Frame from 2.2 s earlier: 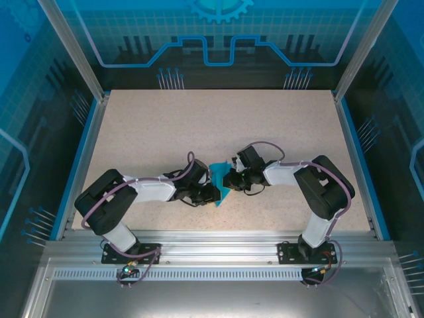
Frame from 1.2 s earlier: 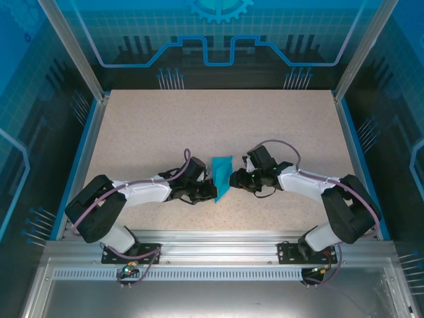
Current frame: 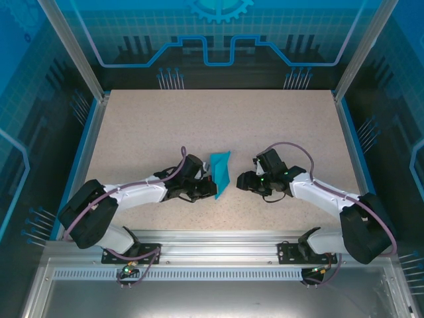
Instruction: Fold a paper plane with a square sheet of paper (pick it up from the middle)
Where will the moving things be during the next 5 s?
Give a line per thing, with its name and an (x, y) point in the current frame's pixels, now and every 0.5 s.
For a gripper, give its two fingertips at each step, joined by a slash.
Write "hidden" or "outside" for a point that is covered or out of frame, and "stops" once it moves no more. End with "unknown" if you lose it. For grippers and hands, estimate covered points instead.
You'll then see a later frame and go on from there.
folded blue paper: (220, 173) (219, 171) (219, 168) (219, 166) (221, 161) (218, 160) (219, 156) (221, 152) (221, 151) (221, 149) (230, 147)
robot's left gripper: (216, 192)/(217, 192) (216, 190)/(216, 190) (216, 188)/(216, 188) (217, 184)/(218, 184) (219, 181)/(219, 181) (219, 179)/(219, 179) (218, 178)/(218, 178) (219, 174)/(219, 174) (219, 172)/(220, 172) (219, 173)/(219, 173) (211, 178)/(216, 173)
robot's right gripper: (239, 185)/(250, 189) (238, 185)/(250, 189) (236, 185)/(249, 189) (225, 177)/(239, 186) (216, 172)/(227, 182) (215, 168)/(220, 173) (217, 167)/(222, 173) (218, 163)/(222, 167) (219, 163)/(221, 166) (219, 162)/(220, 163) (225, 162)/(225, 162)

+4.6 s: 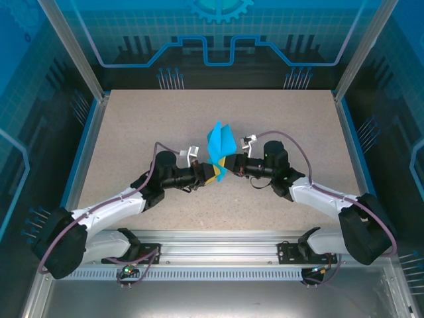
folded blue paper: (221, 148) (232, 146) (236, 165) (237, 179) (232, 185) stops
robot's left gripper: (219, 173)/(220, 172) (207, 180)/(212, 175) (183, 183)/(192, 178) (166, 187)/(176, 181) (169, 187)/(179, 180) (190, 191)/(200, 186) (208, 195)/(220, 190) (222, 195)/(231, 191) (227, 193)/(233, 191) (231, 191)/(232, 191) (229, 191)/(229, 191)
robot's right gripper: (220, 162)/(220, 163) (231, 160)/(231, 160) (245, 179)/(246, 178) (231, 193)/(234, 190) (222, 200)/(227, 197) (239, 196)/(240, 196) (243, 199)/(244, 199) (243, 198)/(243, 199) (242, 198)/(243, 198) (242, 198)/(243, 198) (238, 192)/(242, 192)

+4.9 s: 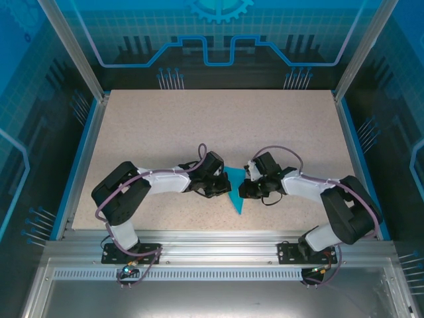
robot's left gripper: (229, 191)/(229, 191) (229, 191)/(229, 190) (229, 190)/(230, 190) (228, 191)/(228, 191) (229, 190)/(229, 190) (227, 190)/(230, 189) (219, 189)/(231, 183) (221, 187)/(234, 181) (225, 185)/(234, 181) (231, 184)/(232, 183) (230, 184)/(231, 184)
robot's right gripper: (239, 194)/(241, 194) (235, 203)/(244, 200) (228, 208)/(236, 201) (231, 205)/(236, 201) (230, 204)/(234, 200) (231, 203)/(231, 203) (236, 199)/(236, 199) (237, 198)/(237, 198) (238, 200)/(238, 200) (238, 200)/(238, 200) (235, 202)/(242, 199)

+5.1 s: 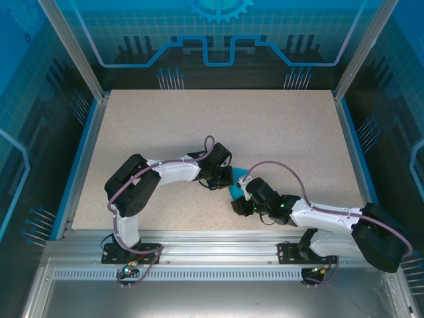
folded blue paper: (239, 185) (239, 186) (239, 186) (240, 186) (247, 185) (251, 185) stops
robot's left gripper: (230, 185)/(230, 185) (230, 185)/(231, 185) (230, 185)/(231, 185) (226, 187)/(232, 184) (225, 178)/(235, 174) (233, 182)/(240, 179) (241, 184)/(249, 181) (246, 184)/(254, 181) stops
robot's right gripper: (234, 202)/(241, 198) (230, 200)/(238, 195) (234, 197)/(238, 194) (236, 196)/(236, 196) (249, 197)/(249, 197) (252, 195)/(252, 195) (252, 197)/(252, 197) (252, 197)/(254, 198) (255, 196)/(266, 200) (253, 197)/(263, 199) (257, 198)/(263, 199)

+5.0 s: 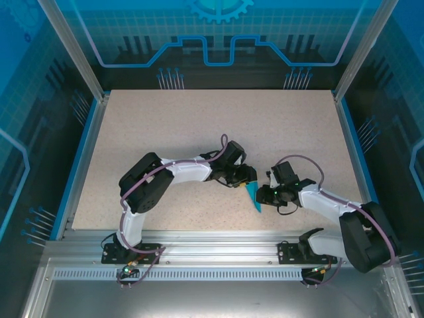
folded blue paper: (252, 187) (251, 187) (251, 187) (250, 187) (250, 186) (249, 185) (249, 185) (247, 184) stops
robot's left gripper: (248, 183)/(255, 180) (248, 184)/(255, 182) (248, 184)/(255, 182) (248, 184)/(255, 182) (248, 184)/(255, 181) (246, 184)/(255, 180) (243, 187)/(252, 183) (240, 185)/(249, 181) (241, 185)/(246, 183) (243, 179)/(244, 179) (243, 179)/(243, 179)
robot's right gripper: (257, 198)/(263, 199) (253, 195)/(263, 197) (246, 199)/(258, 199) (247, 199)/(258, 198) (251, 198)/(257, 198) (251, 197)/(255, 197) (248, 197)/(254, 197) (248, 195)/(260, 196) (249, 194)/(259, 194) (243, 200)/(254, 195) (245, 196)/(250, 193)

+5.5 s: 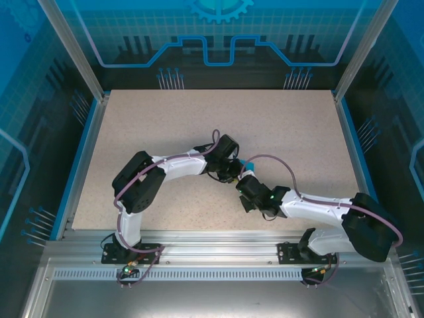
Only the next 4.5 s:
robot's left gripper: (241, 179)/(245, 178) (236, 175)/(245, 171) (239, 175)/(246, 172) (246, 179)/(251, 177) (248, 183)/(254, 181) (248, 184)/(254, 183) (247, 185)/(252, 184) stops
robot's right gripper: (249, 195)/(249, 194) (254, 196)/(254, 196) (249, 199)/(249, 199) (251, 198)/(251, 198) (249, 197)/(249, 197) (248, 196)/(251, 198) (252, 200)/(253, 201) (256, 197)/(259, 198) (252, 199)/(252, 199) (249, 204)/(249, 204)

